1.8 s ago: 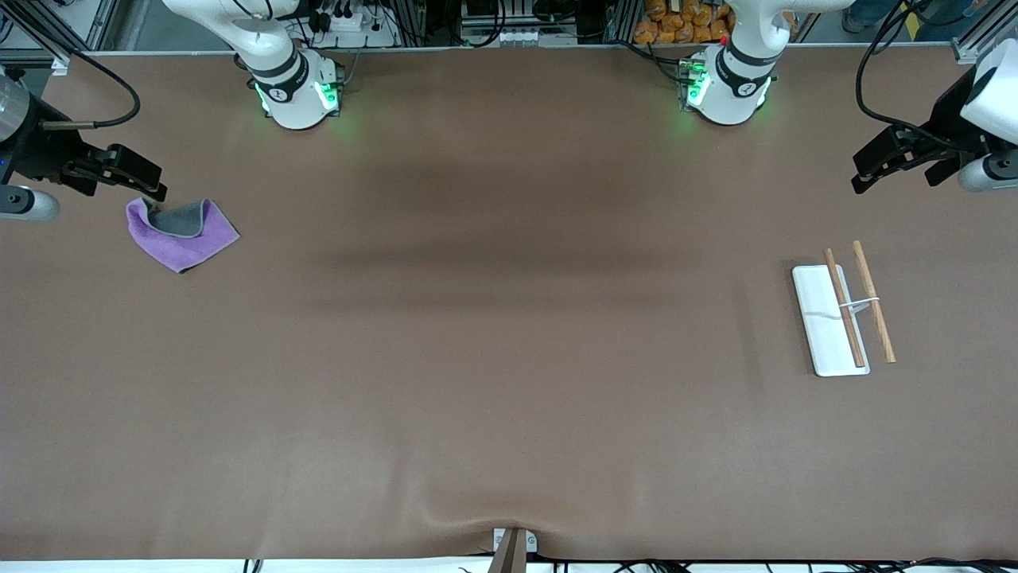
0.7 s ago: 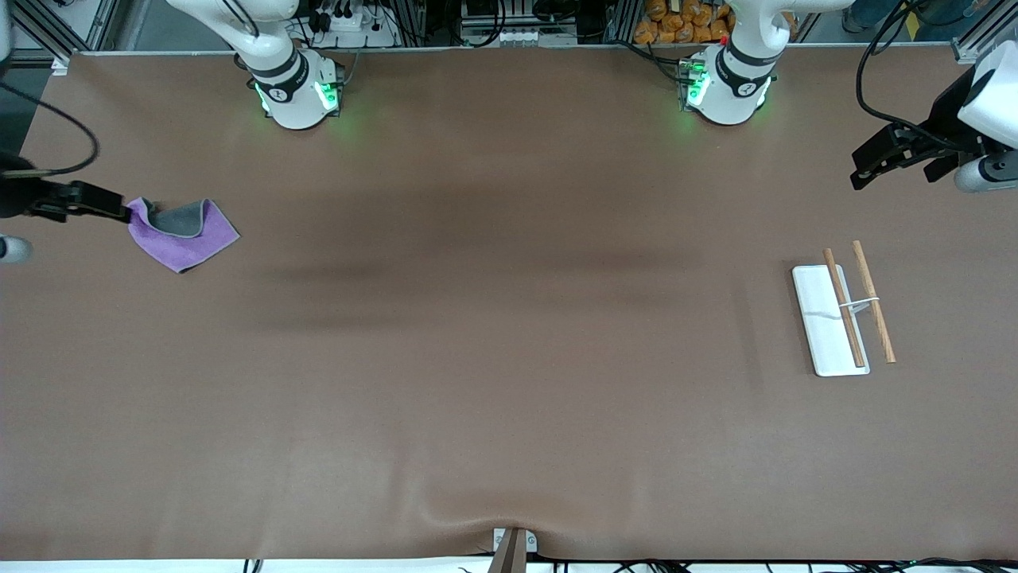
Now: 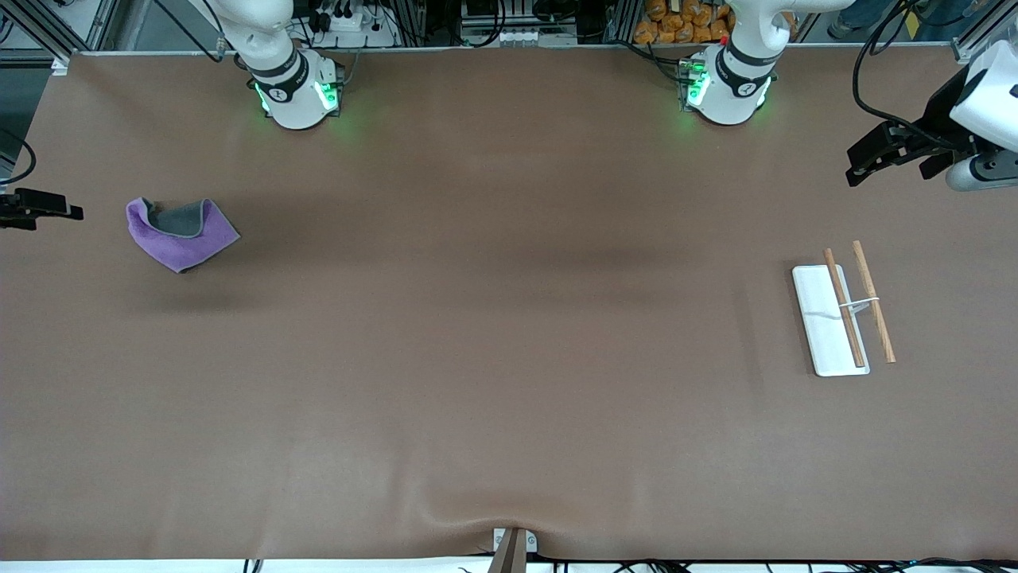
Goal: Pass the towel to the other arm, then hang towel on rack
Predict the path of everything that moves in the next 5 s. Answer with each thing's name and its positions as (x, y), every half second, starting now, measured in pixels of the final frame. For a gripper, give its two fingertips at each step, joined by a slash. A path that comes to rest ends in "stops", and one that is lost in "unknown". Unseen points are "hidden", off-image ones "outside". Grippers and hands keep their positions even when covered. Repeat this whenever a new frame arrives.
purple and gray towel: (181, 234) (181, 234) (181, 234) (181, 234) (181, 234) (181, 234) (185, 234) (193, 227) (202, 220) (277, 209) (361, 218)
robot's left gripper: (852, 181)/(919, 174) (849, 181)/(916, 174) (848, 182)/(915, 175) (848, 182)/(915, 175) (850, 183)/(916, 175) (850, 183)/(917, 175) (850, 183)/(917, 175) (850, 183)/(916, 175) (848, 184)/(915, 177) (848, 184)/(915, 177) (829, 182)/(893, 179)
robot's right gripper: (35, 223)/(80, 214) (41, 222)/(75, 209) (73, 239)/(99, 224) (114, 235)/(132, 224) (124, 232)/(135, 225) (133, 228)/(138, 225) (136, 223)/(137, 222) (133, 208)/(133, 208) (175, 192)/(176, 192) (251, 177)/(252, 177) (340, 167)/(340, 168)

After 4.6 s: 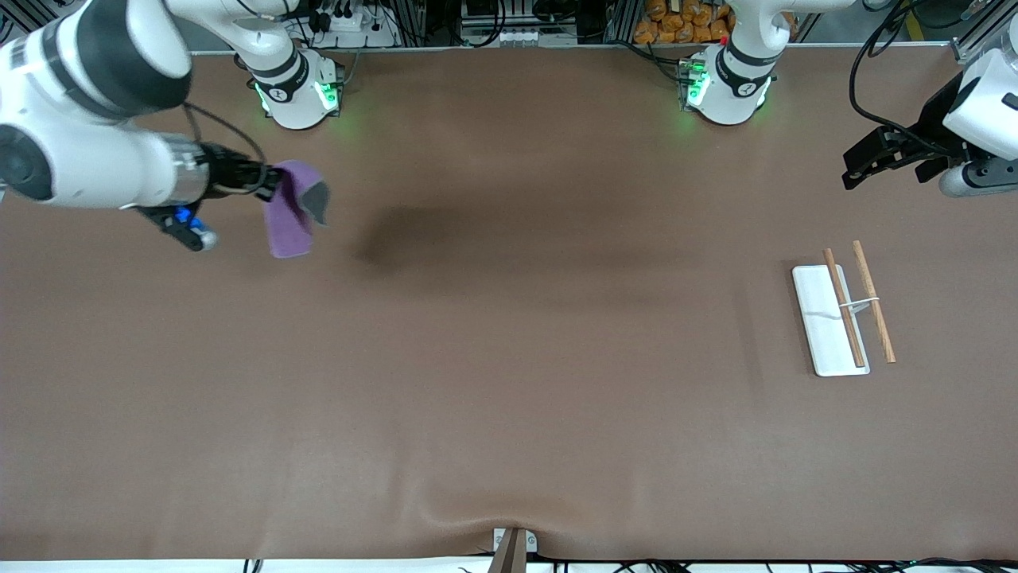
purple and gray towel: (296, 207) (383, 221) (470, 236) (555, 250) (566, 249) (577, 258) (582, 262) (580, 261) (579, 261) (587, 270) (613, 281)
robot's left gripper: (848, 184)/(915, 177) (815, 183)/(876, 182) (745, 192)/(804, 193) (682, 197)/(736, 191) (641, 232)/(686, 219) (583, 247)/(625, 228) (583, 259)/(623, 237) (586, 258)/(617, 241) (600, 254)/(608, 249) (605, 251)/(607, 250) (639, 263)/(641, 262)
robot's right gripper: (276, 173)/(277, 173) (365, 172)/(366, 173) (483, 203)/(483, 204) (560, 219)/(560, 220) (570, 221)/(570, 221) (584, 228)/(584, 229) (590, 231)/(590, 232) (589, 231)/(589, 232) (588, 233)/(588, 234) (583, 219)/(585, 247) (520, 204)/(533, 252)

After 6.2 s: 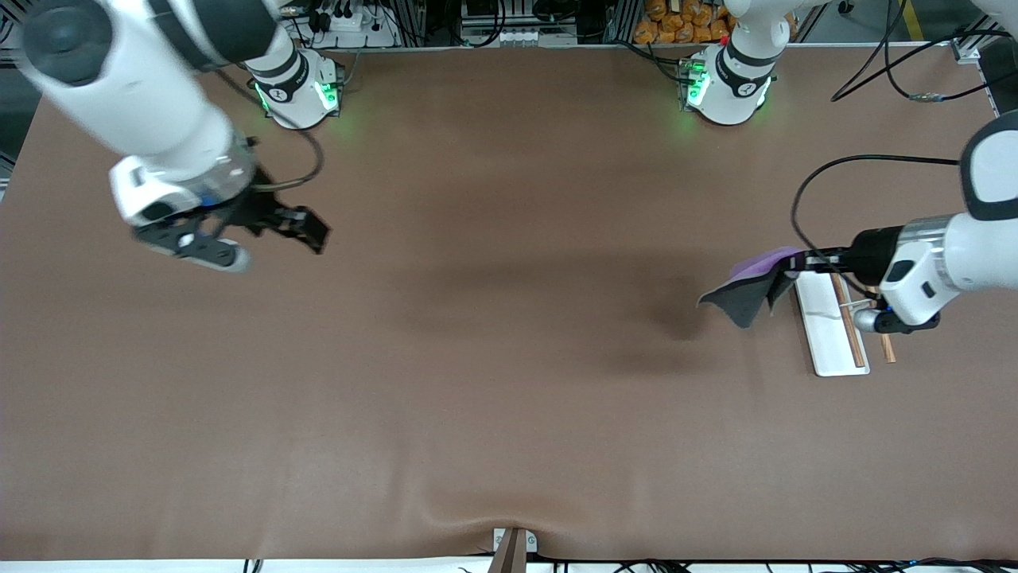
purple and gray towel: (754, 285) (795, 276) (817, 281) (837, 288) (848, 291) (857, 293) (865, 294) (865, 294) (866, 294) (866, 294) (851, 296)
robot's left gripper: (783, 264)/(784, 264) (832, 258)/(833, 258) (858, 265)/(859, 265) (886, 276)/(887, 277) (901, 290)/(902, 291) (926, 287)/(927, 287) (938, 283)/(939, 283) (937, 281)/(938, 281) (937, 283)/(938, 284) (940, 283)/(941, 283) (937, 280)/(948, 289)
robot's right gripper: (261, 232)/(317, 248) (129, 243)/(190, 249) (98, 236)/(160, 238) (79, 220)/(140, 224) (60, 225)/(125, 229) (53, 214)/(118, 219) (58, 213)/(124, 216) (51, 208)/(118, 210) stops

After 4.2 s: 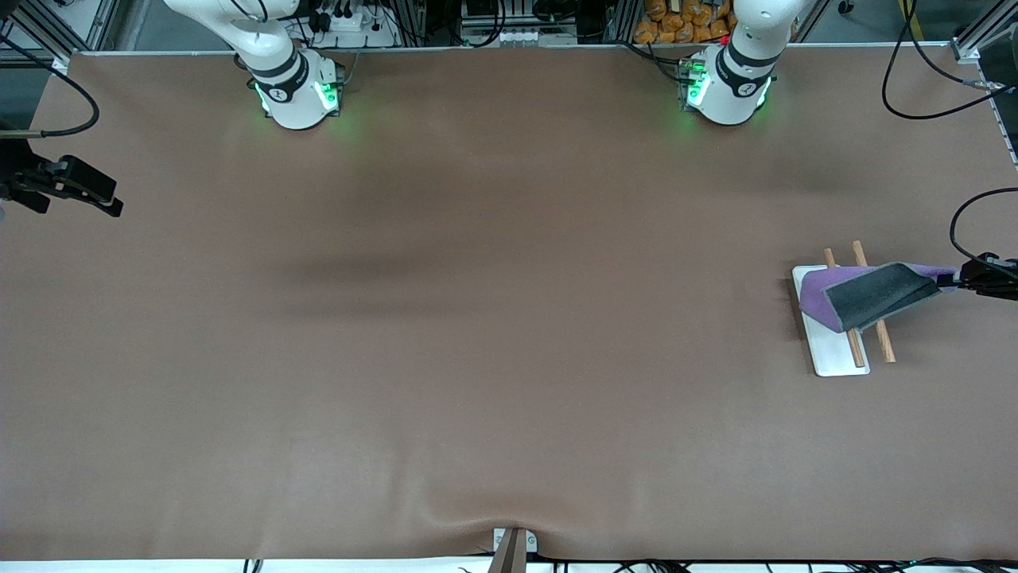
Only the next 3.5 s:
purple and gray towel: (867, 294) (864, 295) (843, 298) stops
robot's left gripper: (940, 282)/(941, 283) (937, 284)/(940, 287) (953, 279)/(974, 294) (992, 272)/outside (891, 259)/(953, 270) (854, 253)/(913, 248) (850, 230)/(915, 224) (834, 229)/(901, 223)

